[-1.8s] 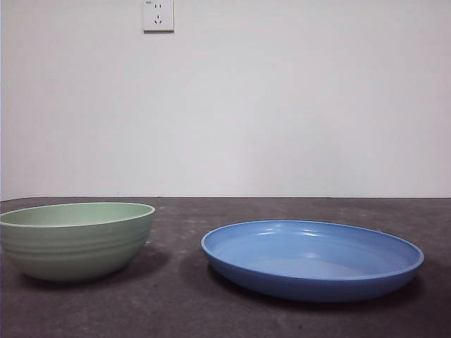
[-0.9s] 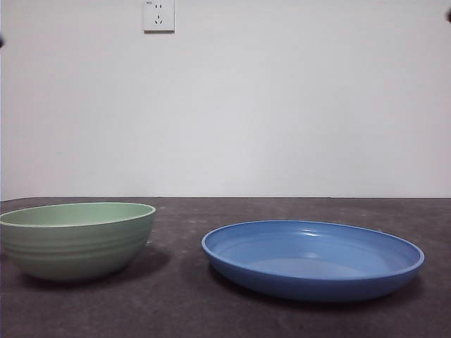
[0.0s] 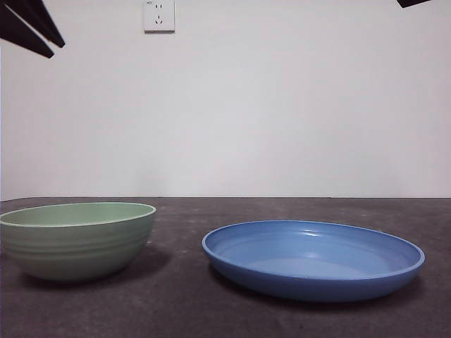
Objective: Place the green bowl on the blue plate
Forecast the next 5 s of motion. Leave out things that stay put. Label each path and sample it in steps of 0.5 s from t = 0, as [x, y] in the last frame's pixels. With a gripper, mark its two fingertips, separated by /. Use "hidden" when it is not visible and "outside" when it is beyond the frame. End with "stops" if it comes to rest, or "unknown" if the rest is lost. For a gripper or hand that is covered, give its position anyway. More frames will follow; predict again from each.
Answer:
green bowl: [78, 241] [78, 241] [78, 241] [78, 241] [78, 241] [77, 241] [82, 232] [133, 188] [254, 171] [312, 218] [308, 235]
left gripper: [51, 56]/[63, 46] [33, 73]/[85, 26] [6, 108]/[75, 64] [0, 190]/[77, 158] [0, 243]/[80, 215] [10, 242]/[52, 230] [25, 231]/[36, 230] [79, 184]/[88, 182] [195, 169]/[204, 167] [246, 209]/[255, 208] [234, 198]/[271, 189]
right gripper: [393, 0]/[402, 6] [386, 0]/[421, 30] [383, 0]/[424, 34] [383, 0]/[424, 34] [383, 0]/[424, 34] [383, 0]/[424, 34] [383, 0]/[424, 34] [382, 0]/[422, 33] [376, 0]/[416, 32] [370, 0]/[411, 31] [369, 0]/[409, 31]

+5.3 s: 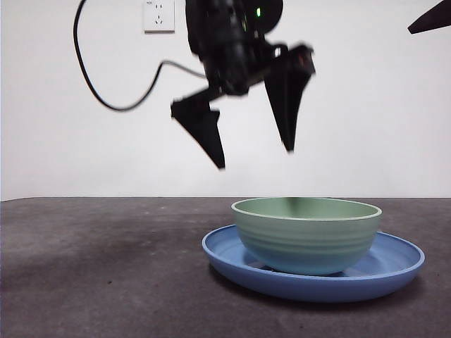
green bowl: [307, 236] [307, 236] [307, 236] [307, 236] [307, 236] [307, 236] [306, 236] [304, 236] [267, 187] [194, 202] [183, 226]
blue plate: [313, 261] [313, 261] [313, 261] [313, 261] [313, 261] [313, 261] [313, 261] [311, 261] [273, 208] [197, 225] [185, 249]
left gripper: [223, 168]/[290, 151] outside outside [13, 1]/[60, 0] [13, 1]/[60, 0] [14, 1]/[61, 0] [16, 0]/[63, 0] [16, 0]/[63, 0] [16, 0]/[63, 0] [16, 0]/[63, 0] outside
right gripper: [369, 0]/[409, 31] [369, 0]/[411, 33] [370, 0]/[414, 36] [373, 1]/[429, 61] [375, 103]/[434, 154] [367, 195]/[408, 231] [361, 222]/[393, 243] [375, 254]/[386, 255] [336, 200]/[345, 199] [269, 218]/[277, 217] [284, 180]/[313, 185]

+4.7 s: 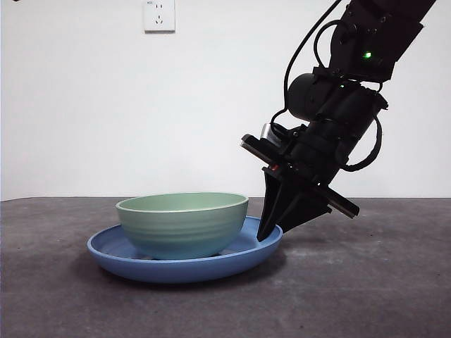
left gripper: [16, 0]/[63, 0] outside outside outside outside outside [0, 75]/[4, 70] outside outside outside outside
right gripper: [259, 240]/[268, 239] [300, 141]/[341, 150] [338, 46]/[410, 64] outside outside outside outside outside outside outside outside

